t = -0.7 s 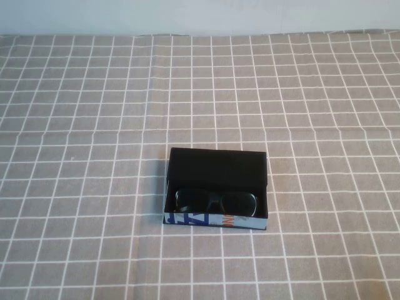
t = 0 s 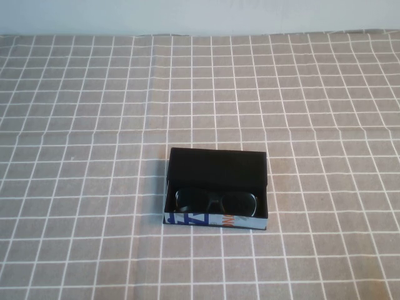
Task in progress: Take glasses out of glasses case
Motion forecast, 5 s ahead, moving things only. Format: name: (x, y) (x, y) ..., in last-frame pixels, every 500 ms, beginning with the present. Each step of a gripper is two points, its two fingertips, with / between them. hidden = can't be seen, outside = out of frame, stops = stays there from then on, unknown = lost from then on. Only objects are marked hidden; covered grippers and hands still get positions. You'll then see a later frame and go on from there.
robot's right gripper: outside outside outside outside outside (384, 179)/(384, 179) (275, 194)/(275, 194) (227, 207)/(228, 201) (216, 212)/(219, 190) (211, 209)/(214, 187) (210, 213)/(213, 194)

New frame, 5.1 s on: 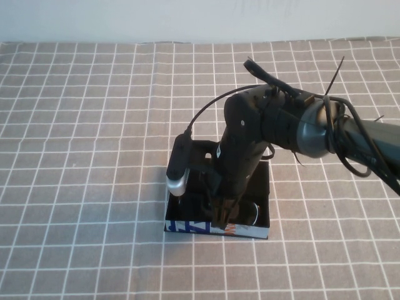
black-framed glasses: (217, 211) (216, 202) (225, 181) (290, 142) (352, 199) (345, 209) (331, 208) stops
black glasses case with printed front: (218, 197) (217, 195) (215, 192) (214, 187) stops
robot's right gripper: (210, 216)/(214, 196) (210, 217)/(213, 199) (204, 183)/(206, 179) (284, 140)/(288, 139) (369, 205)/(374, 205) (332, 204)/(336, 204) (320, 195)/(338, 193) (398, 136)/outside outside outside outside

